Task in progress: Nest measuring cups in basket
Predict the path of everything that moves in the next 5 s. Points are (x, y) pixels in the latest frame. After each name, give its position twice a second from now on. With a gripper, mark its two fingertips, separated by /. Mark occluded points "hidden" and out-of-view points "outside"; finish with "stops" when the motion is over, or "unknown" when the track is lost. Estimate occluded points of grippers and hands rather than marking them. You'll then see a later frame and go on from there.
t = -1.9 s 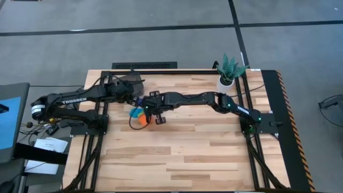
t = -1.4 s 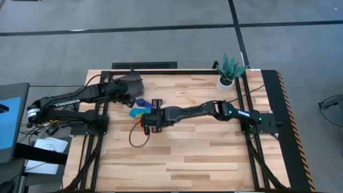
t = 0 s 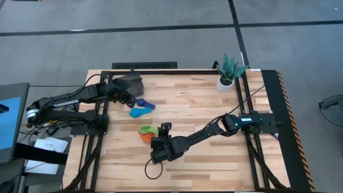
orange measuring cup: (148, 136) (150, 141) (151, 146) stops
green measuring cup: (148, 130) (150, 136) (151, 143) (154, 144) stops
robot's left gripper: (129, 92)/(134, 96) (130, 92)/(134, 96) (130, 93)/(135, 96) (131, 92)/(135, 95) (131, 95)/(136, 98) (129, 103)/(133, 106) (126, 113)/(129, 115) (130, 112)/(131, 114) (129, 112)/(131, 114) (131, 106)/(133, 107) (131, 107)/(132, 108)
robot's right gripper: (158, 130)/(158, 128) (159, 134)/(160, 131) (161, 134)/(161, 131) (164, 143)/(166, 134) (161, 145)/(163, 135) (149, 125)/(154, 116) (145, 111)/(151, 105) (143, 104)/(149, 101) (146, 110)/(151, 108) (150, 100)/(154, 97) (149, 112)/(153, 110)

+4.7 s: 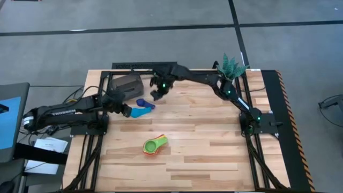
light blue measuring cup: (139, 112) (139, 112) (139, 112) (140, 111) (140, 111) (141, 111) (142, 112) (143, 113) (145, 114) (146, 113) (145, 105)
robot's left gripper: (129, 107)/(131, 108) (132, 109)/(132, 109) (134, 109)/(134, 110) (135, 111)/(135, 112) (135, 111)/(135, 112) (135, 113)/(136, 113) (137, 112)/(137, 112) (139, 115)/(139, 115) (140, 114)/(140, 115) (143, 102)/(144, 104) (140, 96)/(143, 100)
robot's right gripper: (153, 101)/(156, 98) (148, 103)/(151, 102) (155, 105)/(158, 105) (151, 109)/(154, 110) (148, 107)/(151, 108) (150, 106)/(153, 106) (150, 108)/(152, 108) (151, 108)/(151, 108) (153, 112)/(153, 112) (154, 103)/(154, 103) (154, 94)/(154, 94)

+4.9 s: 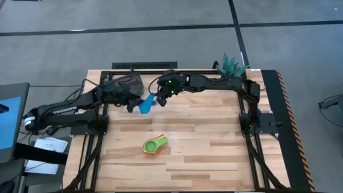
light blue measuring cup: (146, 105) (144, 104) (143, 104) (141, 102) (140, 99) (150, 105) (155, 107) (157, 107) (160, 107) (164, 110) (165, 122)
robot's left gripper: (141, 97)/(143, 101) (140, 94)/(141, 98) (142, 97)/(143, 101) (143, 99)/(143, 99) (139, 96)/(139, 96) (152, 106)/(152, 106) (154, 109)/(154, 109) (156, 106)/(156, 106) (160, 106)/(160, 106) (143, 96)/(145, 102) (134, 103)/(138, 107)
robot's right gripper: (154, 96)/(154, 96) (151, 93)/(151, 93) (150, 94)/(150, 94) (150, 94)/(150, 93) (157, 82)/(160, 81) (154, 90)/(158, 89) (155, 97)/(158, 95) (156, 99)/(159, 98) (158, 101)/(159, 101) (161, 101)/(161, 101) (159, 112)/(159, 112)

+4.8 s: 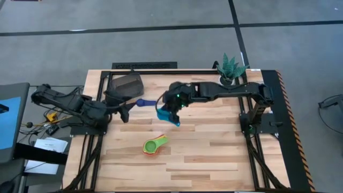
light blue measuring cup: (167, 116) (162, 130) (159, 139) (157, 142) (156, 142) (156, 142) (154, 140) (154, 139) (155, 142) stops
robot's left gripper: (133, 97)/(137, 103) (137, 114)/(141, 116) (137, 127)/(141, 128) (135, 126)/(139, 128) (135, 126)/(139, 127) (134, 125)/(138, 126) (129, 114)/(133, 116) (129, 110)/(133, 111) stops
robot's right gripper: (161, 108)/(161, 108) (155, 125)/(155, 125) (150, 140)/(150, 140) (148, 142)/(148, 142) (147, 143)/(147, 143) (148, 143)/(148, 142) (147, 139)/(147, 139) (148, 136)/(147, 135) (147, 140)/(147, 139) (149, 142)/(148, 141) (151, 141)/(147, 135)

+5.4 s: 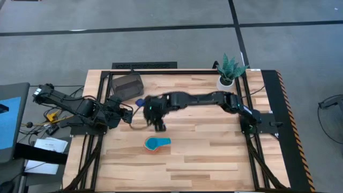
dark purple measuring cup: (145, 103) (145, 103) (145, 103) (145, 103) (143, 103) (131, 107) stops
robot's left gripper: (129, 109)/(132, 111) (131, 111)/(135, 113) (133, 101)/(137, 103) (134, 95)/(138, 97) (136, 93)/(140, 94) (135, 97)/(139, 99) (130, 105)/(134, 106) (126, 105)/(130, 106) (126, 102)/(130, 103) (125, 102)/(129, 103) (126, 101)/(126, 101)
robot's right gripper: (149, 125)/(147, 118) (156, 100)/(158, 95) (157, 100)/(160, 98) (151, 102)/(157, 101) (152, 104)/(158, 104) (150, 106)/(154, 107) (152, 101)/(155, 101) (154, 98)/(157, 98) (154, 99)/(157, 99) (155, 100)/(158, 99) (159, 81)/(161, 80)

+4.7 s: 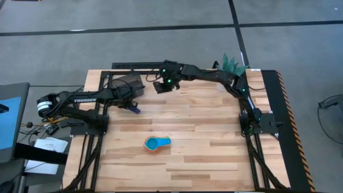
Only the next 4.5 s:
dark purple measuring cup: (131, 107) (131, 107) (131, 107) (141, 107) (153, 109) stops
robot's left gripper: (125, 103)/(128, 104) (127, 101)/(127, 101) (127, 101)/(127, 101) (134, 106)/(134, 106) (148, 108)/(148, 108) (151, 103)/(151, 103) (148, 105)/(148, 105) (148, 106)/(148, 106) stops
robot's right gripper: (156, 95)/(159, 95) (160, 77)/(162, 77) (158, 81)/(160, 80) (158, 82)/(160, 81) (164, 85)/(167, 84) (176, 99)/(178, 98) (168, 117)/(171, 117) (161, 119)/(167, 120) (163, 114)/(165, 115) (161, 115)/(164, 116)

